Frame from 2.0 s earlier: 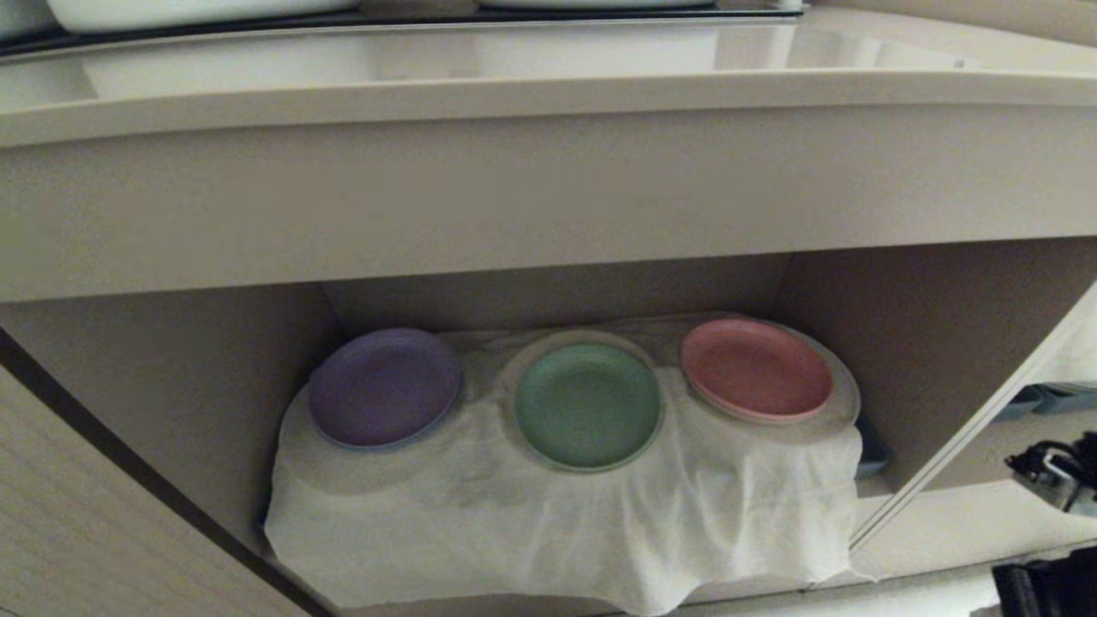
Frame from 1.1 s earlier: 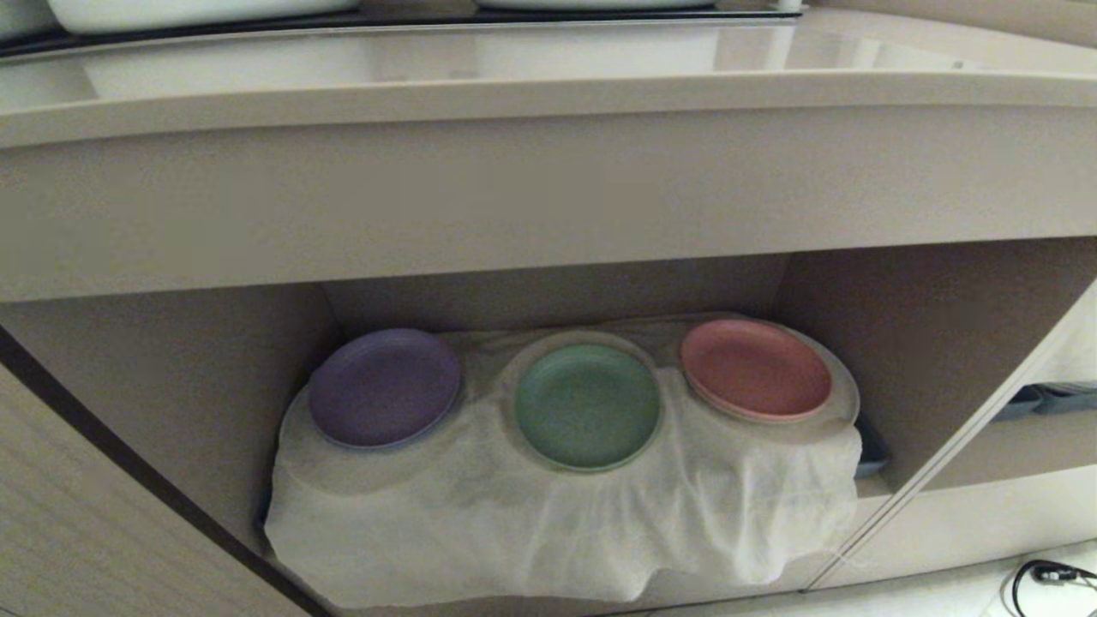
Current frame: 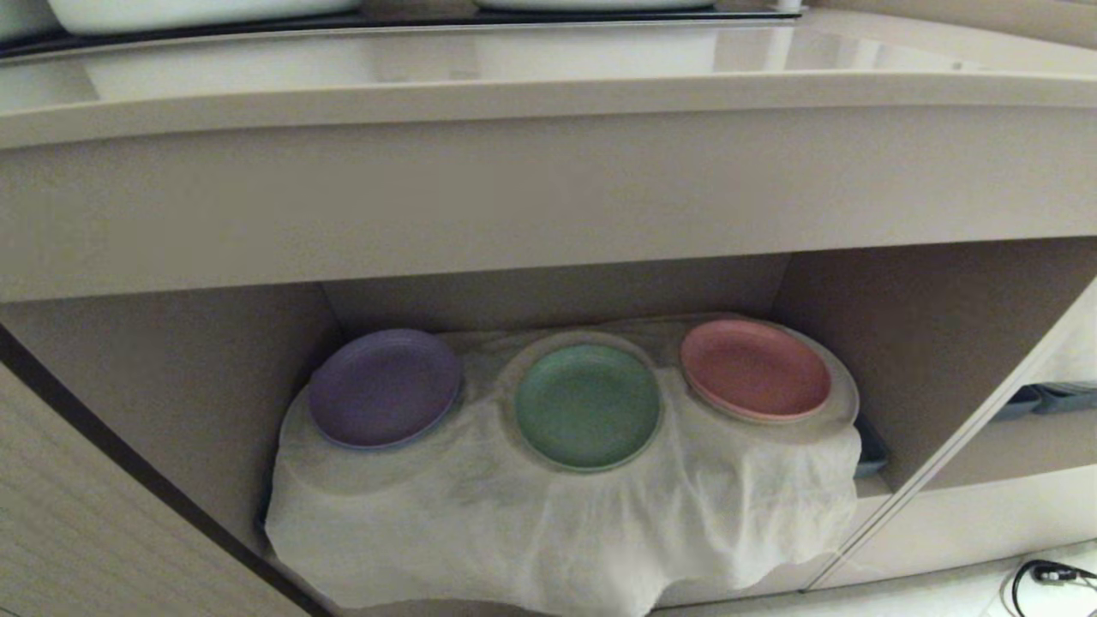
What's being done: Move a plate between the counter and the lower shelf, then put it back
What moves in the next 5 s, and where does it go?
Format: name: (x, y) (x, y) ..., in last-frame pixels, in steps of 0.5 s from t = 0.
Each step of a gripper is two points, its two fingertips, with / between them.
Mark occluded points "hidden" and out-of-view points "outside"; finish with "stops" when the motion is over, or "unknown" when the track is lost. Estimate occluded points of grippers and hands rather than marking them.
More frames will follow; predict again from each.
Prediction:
robot's right gripper: outside outside outside outside outside outside outside (1028, 598)/(1030, 596) (935, 564)/(937, 562) (837, 534)/(839, 532) (774, 508)/(775, 507)

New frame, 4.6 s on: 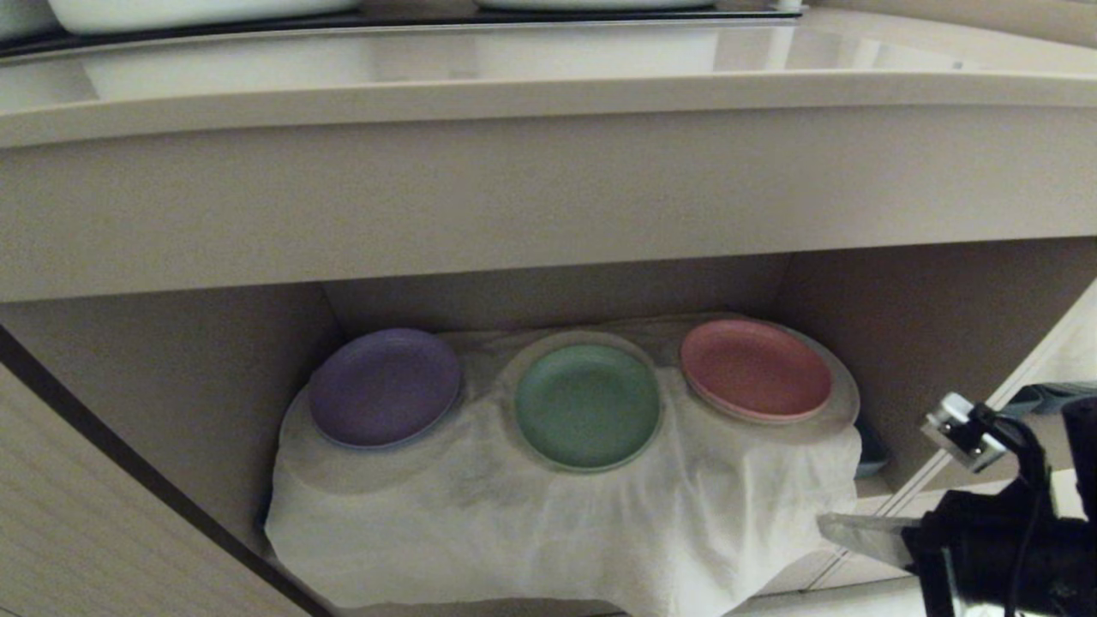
robot's right gripper: (821, 529)/(823, 528) (766, 503)/(767, 502) (723, 473)/(725, 473) (686, 439)/(688, 439) (675, 434)/(677, 433) (670, 432)/(673, 432) (657, 433)/(659, 433) (659, 438)/(661, 437) (653, 437)/(674, 435) (636, 429)/(683, 424) (615, 420)/(672, 414)

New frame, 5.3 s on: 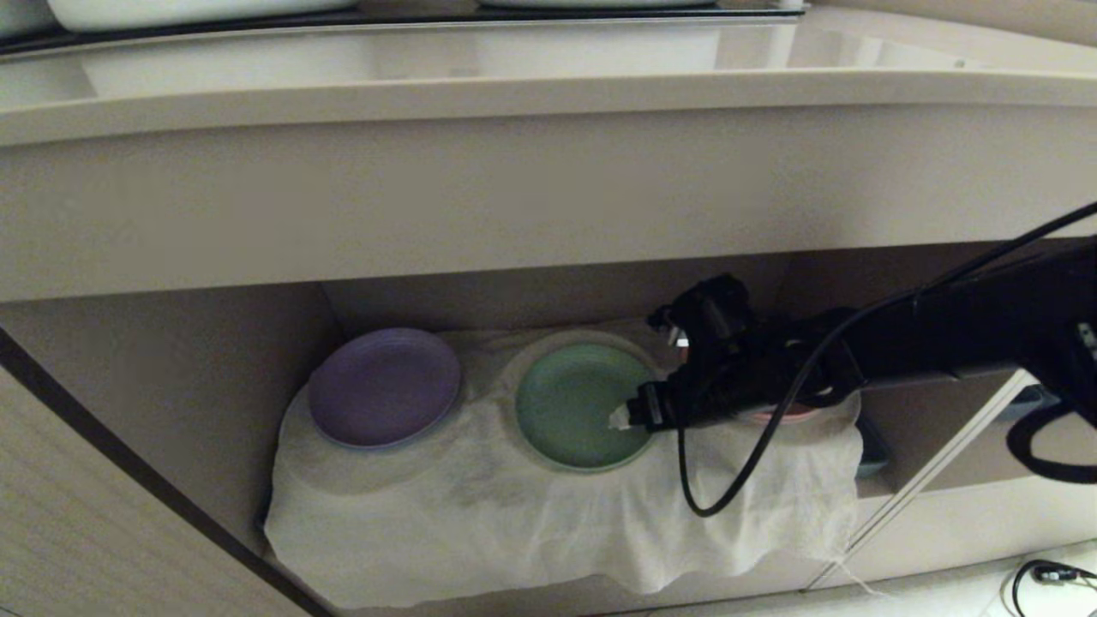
green plate: (588, 405) (588, 405) (586, 405) (584, 405) (584, 405) (584, 405) (584, 405) (584, 405) (582, 405) (566, 423) (569, 431)
robot's right gripper: (610, 424)/(670, 416) (607, 422)/(669, 414) (602, 420)/(664, 411) (602, 419)/(665, 410) (598, 421)/(662, 411) (596, 423)/(659, 413) (593, 421)/(655, 411) (596, 417)/(659, 408) (606, 414)/(651, 409) (628, 411)/(630, 411) (631, 414)/(633, 414)

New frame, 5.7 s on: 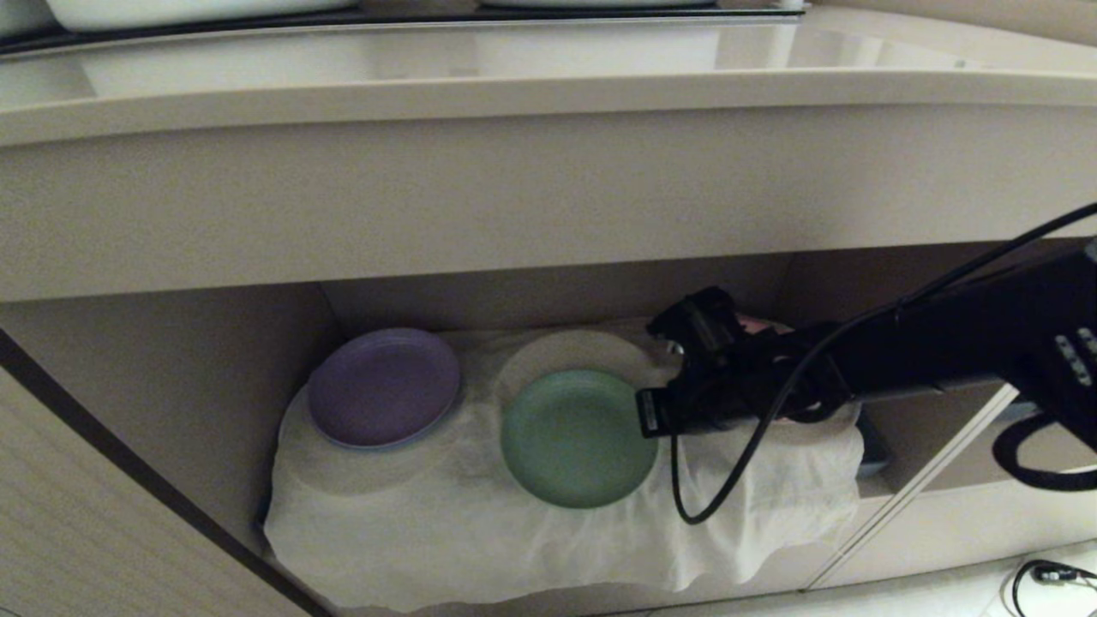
green plate: (579, 437) (596, 458) (617, 478) (649, 497) (689, 514) (729, 533) (794, 560) (828, 582) (846, 595) (863, 607) (878, 615)
robot's right gripper: (648, 422)/(651, 421) (665, 431)/(667, 431) (686, 446)/(689, 446) (719, 460)/(722, 460) (767, 479)/(770, 479) (814, 509)/(817, 509) (890, 553)/(894, 554) (930, 573)/(934, 574) outside outside outside

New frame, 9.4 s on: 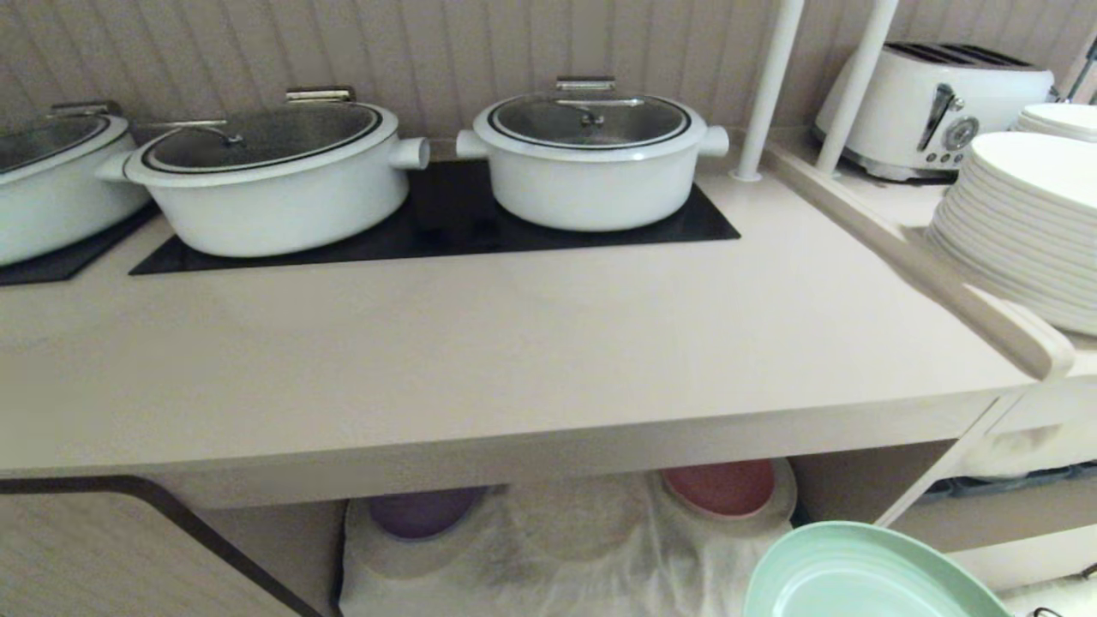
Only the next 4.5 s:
green plate: (885, 615) (885, 615) (885, 615) (883, 615) (882, 615) (878, 615) (866, 591) (832, 546) (762, 495) (687, 458)
robot's right gripper: outside outside outside outside outside outside outside (947, 554)/(951, 555) (859, 480)/(862, 481) (772, 442)/(775, 443)

